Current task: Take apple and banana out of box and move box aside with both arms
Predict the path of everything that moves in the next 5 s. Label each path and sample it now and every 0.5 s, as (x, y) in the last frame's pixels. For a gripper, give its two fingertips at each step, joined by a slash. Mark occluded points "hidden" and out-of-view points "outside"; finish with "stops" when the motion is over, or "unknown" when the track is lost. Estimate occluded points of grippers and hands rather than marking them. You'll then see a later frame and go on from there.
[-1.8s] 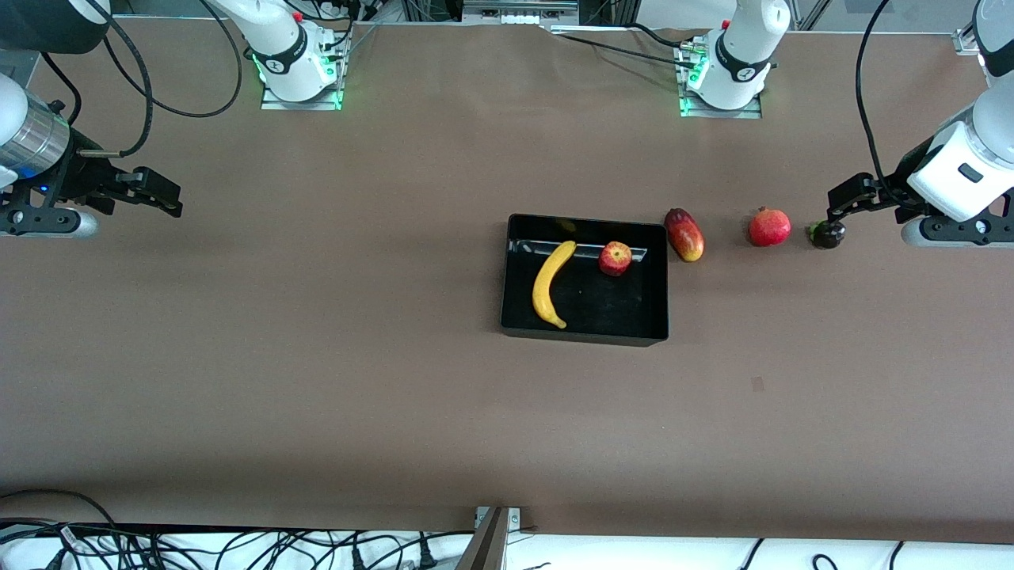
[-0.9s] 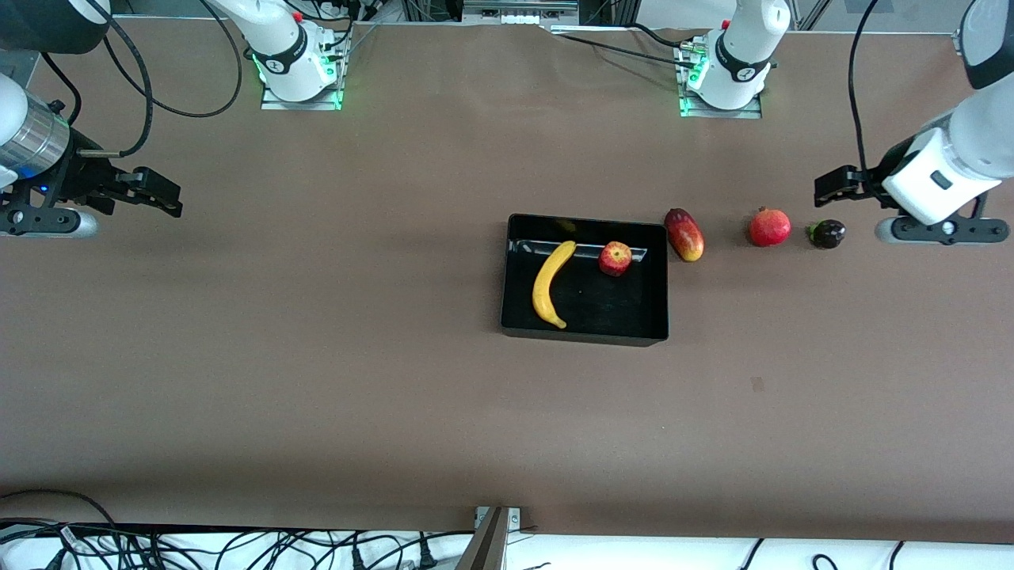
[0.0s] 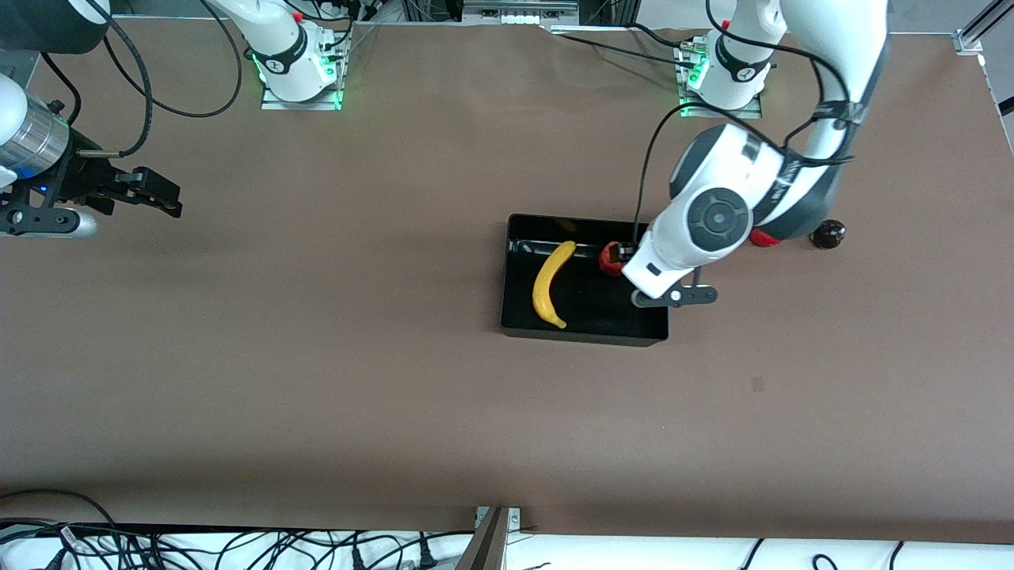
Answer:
small red apple: (615, 258) hidden hidden hidden hidden (711, 252) (770, 254) (766, 255) (745, 258) (740, 260) (737, 261)
robot's left gripper: (624, 257)/(671, 254) (598, 257)/(640, 256) (597, 257)/(638, 255) (595, 259)/(631, 257) (599, 260)/(629, 258) (667, 251)/(703, 252) (793, 249)/(826, 255) (754, 249)/(784, 255) (728, 258)/(755, 264) (724, 257)/(762, 266) (732, 251)/(776, 266)

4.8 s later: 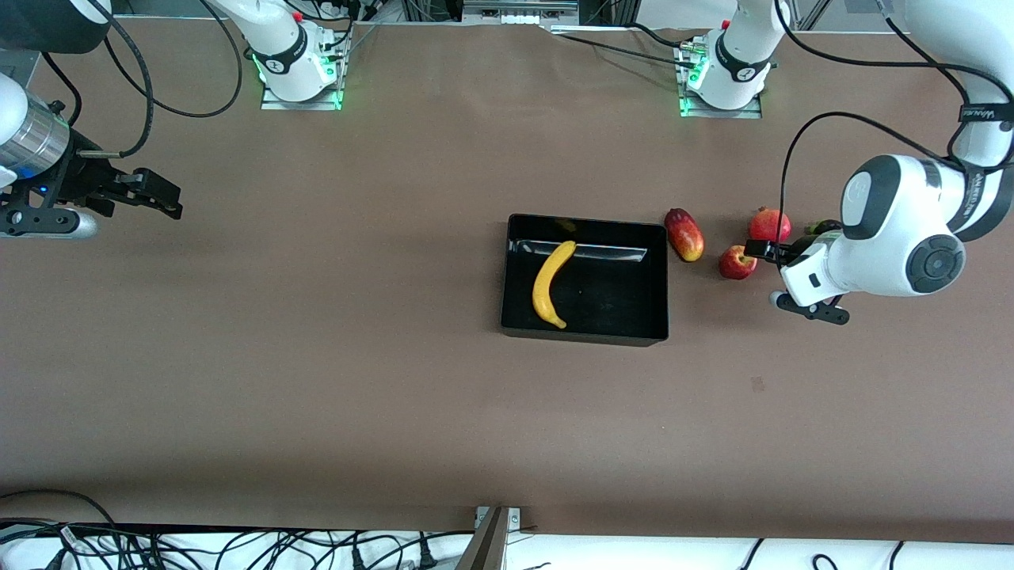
yellow banana: (548, 283) (548, 283) (548, 283) (548, 283) (551, 284) (571, 289) (627, 300) (737, 322) (772, 338) (807, 354) (806, 355)
robot's left gripper: (747, 251)/(789, 262) (631, 241)/(679, 253) (549, 259)/(592, 263) (534, 263)/(574, 265) (535, 263)/(572, 265) (547, 269)/(562, 269) (588, 270)/(605, 269) (732, 295)/(750, 300) (814, 325)/(829, 334) (803, 326)/(822, 341) (813, 323)/(851, 351)
robot's right gripper: (115, 211)/(176, 213) (115, 211)/(176, 213) (115, 211)/(176, 213) (115, 211)/(176, 213) (115, 211)/(177, 213) (118, 212)/(179, 213) (142, 228)/(202, 229) (169, 232)/(229, 229) (280, 231)/(335, 231) (396, 239)/(445, 246) (473, 246)/(516, 255)

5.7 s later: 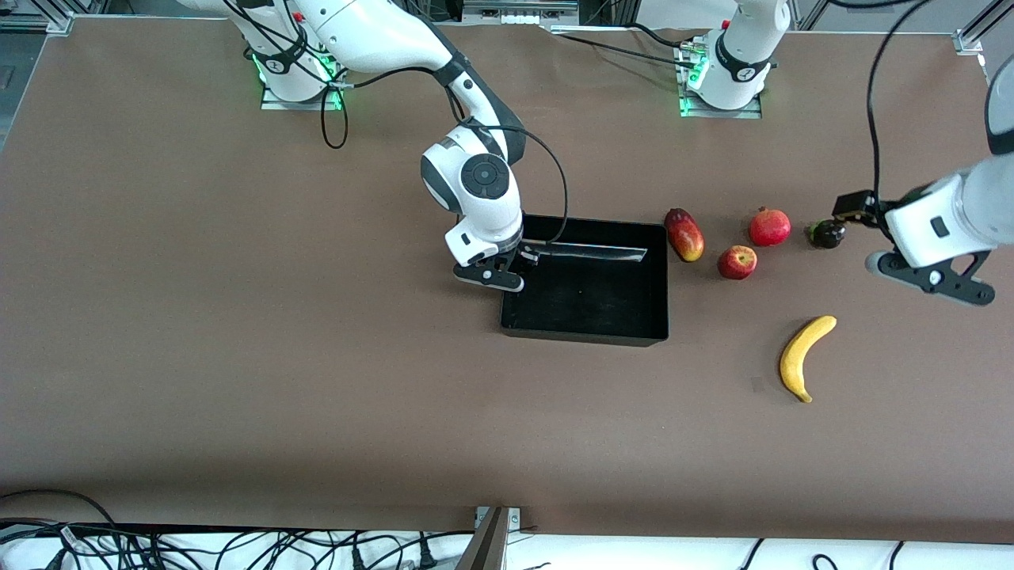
black box: (585, 280) (552, 287) (504, 292) (378, 285) (284, 272) stops
robot's left gripper: (839, 220)/(899, 240) (849, 231)/(909, 236) (851, 206)/(914, 208) (843, 199)/(909, 203) (847, 200)/(910, 201) (843, 196)/(905, 198) stops
robot's right gripper: (496, 267)/(518, 272) (500, 277)/(502, 278) (417, 286)/(419, 286) (288, 284)/(290, 284) (205, 270)/(207, 270) (212, 263)/(213, 263) (215, 262)/(217, 262) (213, 266)/(215, 266) (199, 273)/(231, 272) (171, 254)/(224, 251) (137, 215)/(195, 208)

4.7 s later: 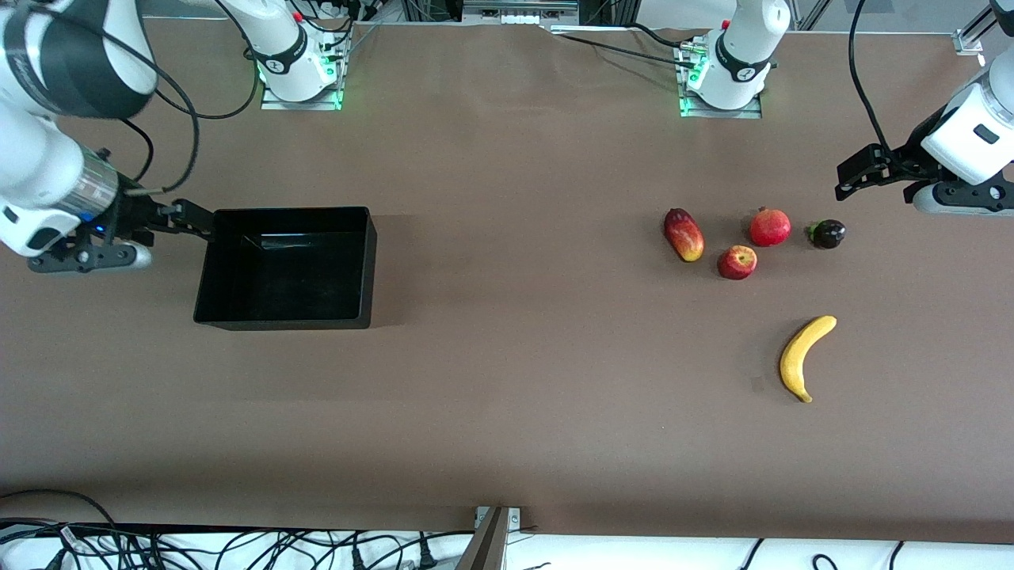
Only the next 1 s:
robot's right gripper: (155, 241)/(211, 236) (137, 208)/(196, 200) (125, 185)/(186, 177)

